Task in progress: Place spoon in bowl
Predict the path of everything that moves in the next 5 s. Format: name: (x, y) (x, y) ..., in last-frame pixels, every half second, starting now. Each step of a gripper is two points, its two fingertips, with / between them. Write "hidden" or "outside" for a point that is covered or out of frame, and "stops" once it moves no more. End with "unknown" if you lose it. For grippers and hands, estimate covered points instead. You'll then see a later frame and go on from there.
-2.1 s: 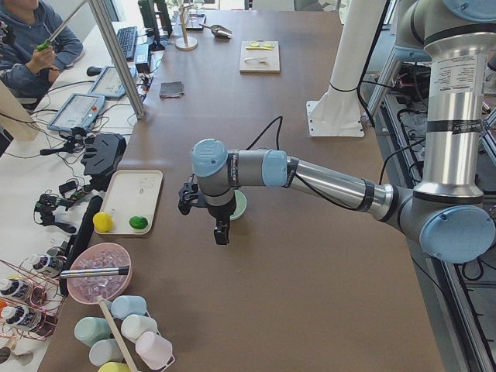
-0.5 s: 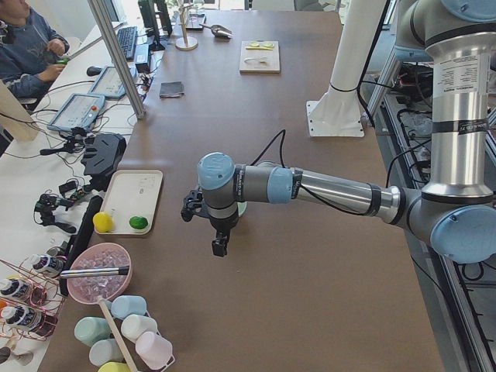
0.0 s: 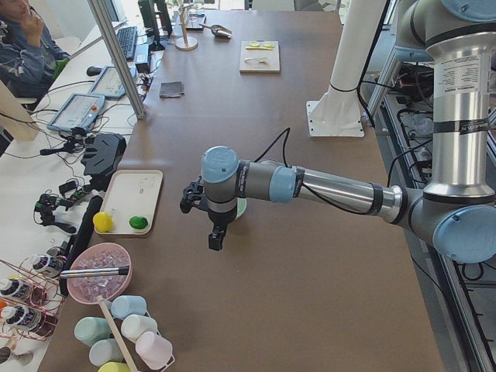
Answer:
light green bowl: (231, 205) (231, 205) (231, 205) (231, 205) (230, 203) (229, 198) (231, 161) (232, 125) (237, 116) (243, 111) (244, 110)
robot's left gripper: (218, 247)/(229, 222) (212, 234)/(222, 212) (213, 225)/(220, 204) (214, 226)/(221, 206) (219, 222)/(224, 208) (220, 210)/(220, 209) (216, 171)/(216, 170) (233, 133)/(233, 132) (243, 122)/(243, 121) stops
robot's right gripper: (251, 10)/(250, 4) (250, 9)/(249, 3) (249, 9)/(248, 3) (249, 9)/(248, 4) (248, 11)/(247, 6) (248, 11)/(246, 6) (242, 13)/(240, 9) (239, 28)/(239, 22) (246, 48)/(245, 41) (250, 57)/(249, 50) (252, 59)/(251, 51)

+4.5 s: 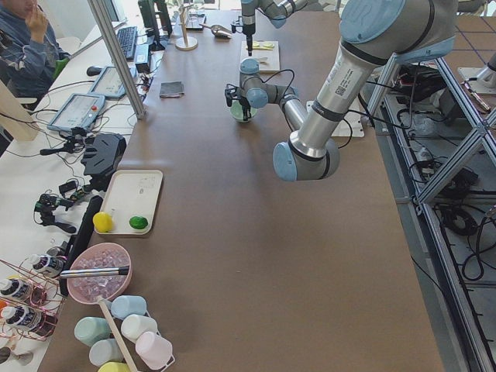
robot's left gripper: (246, 121)/(245, 121) (246, 120)/(246, 119) (244, 116)/(243, 109) (240, 107)/(238, 91) (240, 105)/(237, 88) (238, 104)/(236, 87) (238, 131)/(238, 113) (235, 149)/(238, 131) (232, 153)/(235, 135) (231, 157)/(234, 139) (237, 159)/(241, 140)
robot's right gripper: (250, 57)/(249, 50) (252, 59)/(251, 51) (251, 60)/(252, 52) (253, 63)/(254, 56) (254, 63)/(255, 59) (254, 62)/(254, 60) (243, 70)/(244, 69) (233, 96)/(234, 95) (235, 105)/(237, 102) (231, 87)/(235, 81) (225, 53)/(228, 48)

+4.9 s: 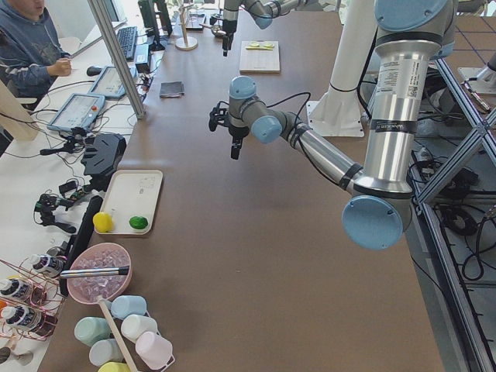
robot's left gripper: (235, 159)/(239, 140) (229, 190)/(236, 168) (220, 237)/(227, 213) (221, 261)/(230, 235) (225, 260)/(231, 233) (232, 256)/(235, 228) (232, 267)/(235, 239) stops
robot's right gripper: (225, 58)/(229, 52) (230, 31)/(231, 26) (234, 18)/(234, 12) (237, 9)/(235, 3) (240, 7)/(238, 1) stops

